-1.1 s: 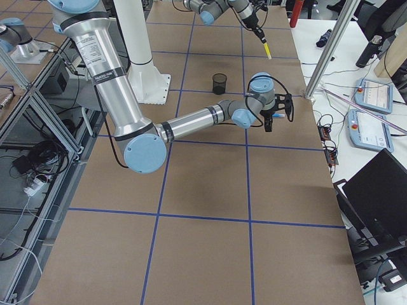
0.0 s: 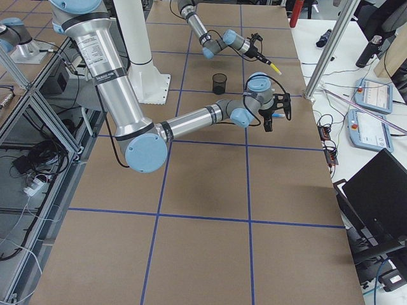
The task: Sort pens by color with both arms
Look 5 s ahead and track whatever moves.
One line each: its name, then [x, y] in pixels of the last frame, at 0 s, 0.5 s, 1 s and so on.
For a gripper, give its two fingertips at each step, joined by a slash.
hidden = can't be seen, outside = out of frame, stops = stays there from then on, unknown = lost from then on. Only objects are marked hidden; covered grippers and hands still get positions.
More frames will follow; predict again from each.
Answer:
yellow pen: [275, 68] [270, 73] [266, 77] stops
robot's left gripper: [269, 63]/[270, 64] [266, 64]/[269, 66] [260, 60]/[263, 65] [251, 48]/[252, 55] [254, 24]/[252, 32] [253, 4]/[250, 10] outside/[244, 2] outside/[242, 0] outside stops
robot's right gripper: [271, 114]/[270, 130] [271, 114]/[270, 130] [271, 114]/[270, 130] [275, 119]/[275, 135] [278, 134]/[281, 150] [281, 142]/[283, 160] [271, 157]/[276, 177] [259, 161]/[265, 181] [255, 152]/[261, 172] [241, 149]/[247, 168] [242, 148]/[250, 167]

